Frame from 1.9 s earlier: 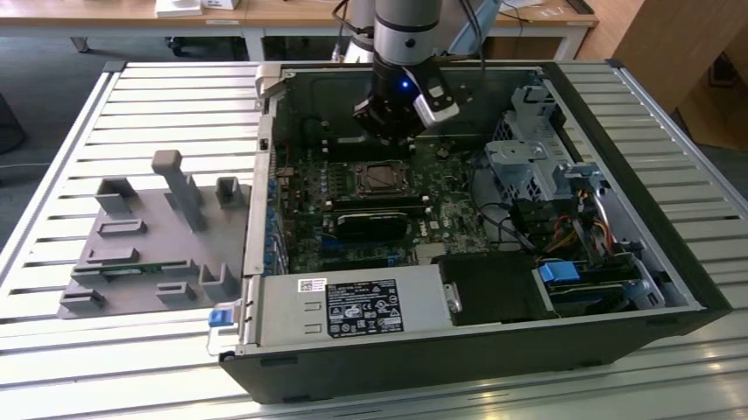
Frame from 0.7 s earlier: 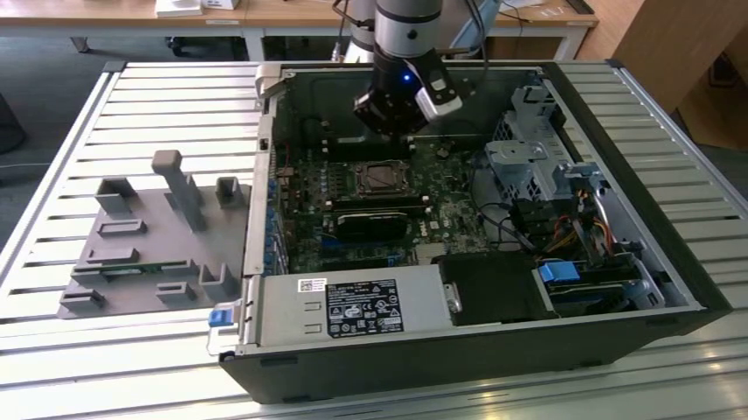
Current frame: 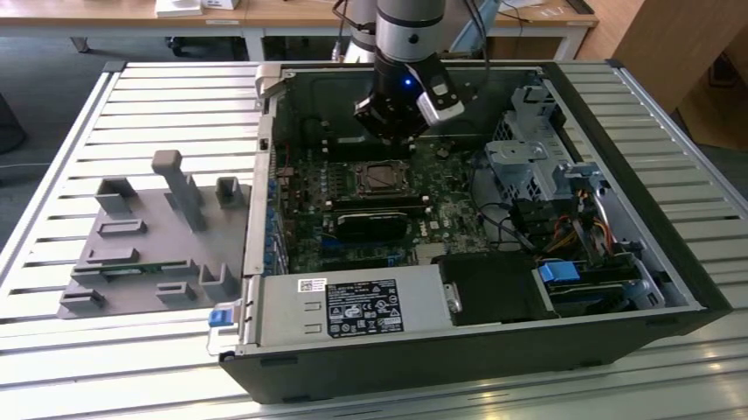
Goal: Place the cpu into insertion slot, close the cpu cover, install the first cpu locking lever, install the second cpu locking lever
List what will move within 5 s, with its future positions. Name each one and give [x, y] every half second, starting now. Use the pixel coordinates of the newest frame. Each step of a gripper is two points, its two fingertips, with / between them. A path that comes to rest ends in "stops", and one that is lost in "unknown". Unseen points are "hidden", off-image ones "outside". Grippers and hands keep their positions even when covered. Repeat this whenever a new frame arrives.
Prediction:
second metal CPU locking lever: [413, 177] [413, 177] [413, 177] [413, 177] [412, 177] [410, 177] [409, 177] [406, 178] [403, 179] [400, 180] [397, 180]
gripper: [393, 161]/[393, 161] [393, 164]/[393, 164] [393, 167]/[393, 167] [394, 172]/[394, 172] [394, 175]/[394, 175] [395, 179]/[395, 179] [396, 182]/[395, 182] [396, 184]/[396, 184] [396, 187]/[396, 187] [395, 189]/[395, 189] [387, 189]/[387, 189]

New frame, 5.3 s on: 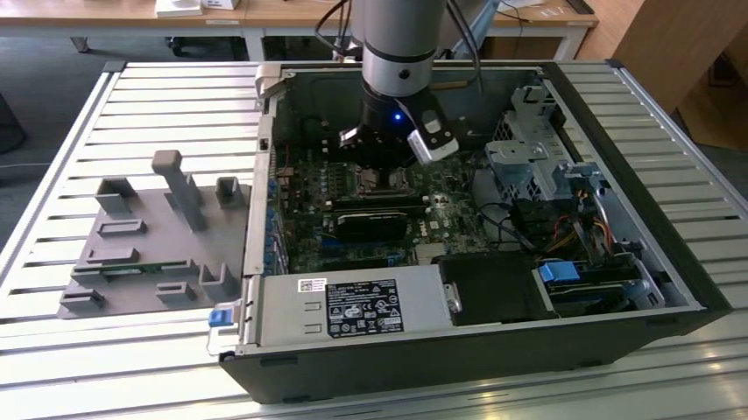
gripper: [382, 190]/[382, 190] [377, 190]/[377, 190] [376, 190]/[375, 190] [375, 192]/[375, 192] [372, 193]/[371, 193] stops

